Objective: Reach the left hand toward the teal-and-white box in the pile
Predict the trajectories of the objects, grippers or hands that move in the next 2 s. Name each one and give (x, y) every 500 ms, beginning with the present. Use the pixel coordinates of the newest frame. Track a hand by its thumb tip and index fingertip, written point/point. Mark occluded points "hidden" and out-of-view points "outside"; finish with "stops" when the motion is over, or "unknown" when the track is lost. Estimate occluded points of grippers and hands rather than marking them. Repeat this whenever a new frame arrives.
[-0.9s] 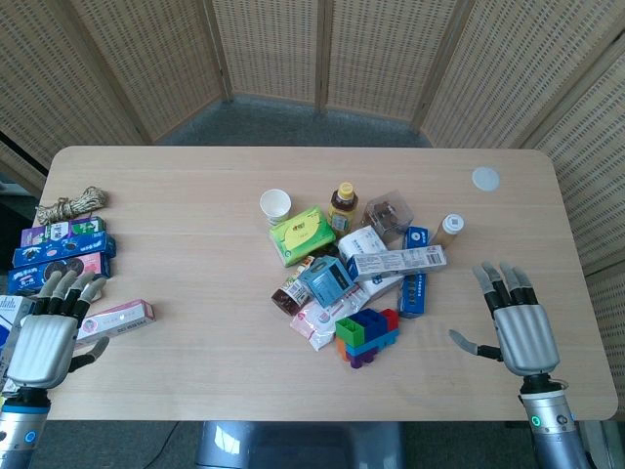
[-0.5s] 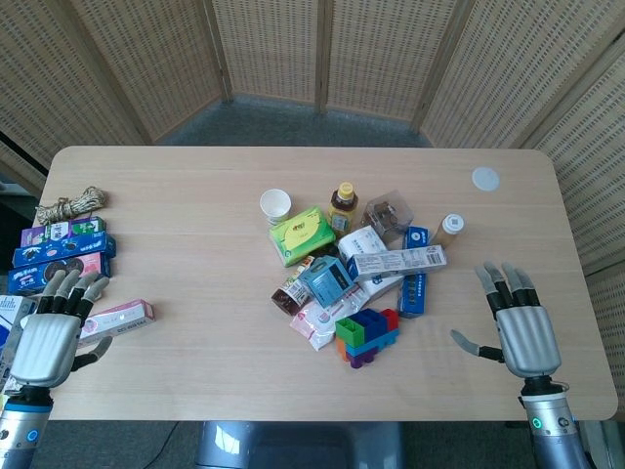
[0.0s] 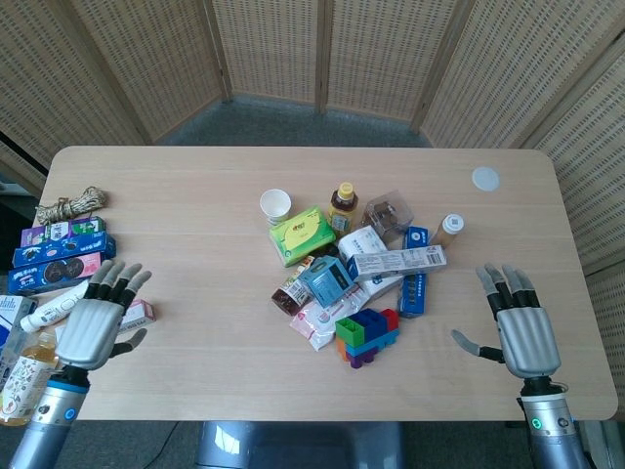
left hand: (145, 330)/(149, 273) (235, 324)/(250, 270) (291, 323)/(311, 258) (316, 316)/(331, 260) (323, 315)/(337, 262)
right hand: (453, 332)/(478, 270) (469, 335)/(497, 273) (473, 337)/(501, 276) (477, 339)/(505, 279) (481, 341)/(509, 281)

